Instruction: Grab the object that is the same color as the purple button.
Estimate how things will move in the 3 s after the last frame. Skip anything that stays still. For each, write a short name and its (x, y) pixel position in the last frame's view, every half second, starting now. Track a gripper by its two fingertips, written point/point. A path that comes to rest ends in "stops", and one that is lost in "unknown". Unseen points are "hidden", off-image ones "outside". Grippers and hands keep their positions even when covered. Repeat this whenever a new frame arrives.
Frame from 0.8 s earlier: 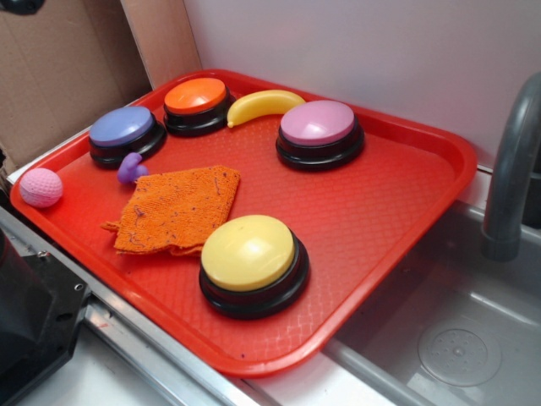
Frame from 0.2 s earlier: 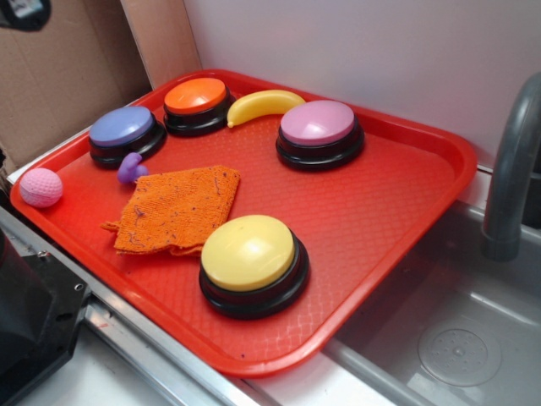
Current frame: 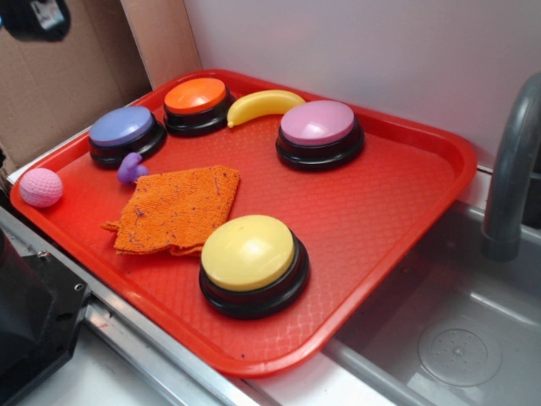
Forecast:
small purple rubber duck: (132, 169) (132, 169) (132, 169) (132, 169) (132, 169) (121, 160) (101, 80)
robot's right gripper: (2, 39)/(57, 42) (18, 87)/(90, 71) (50, 143)/(116, 125) (91, 179)/(151, 163) (105, 177)/(156, 162) (118, 178)/(153, 168) (98, 94)/(138, 87)

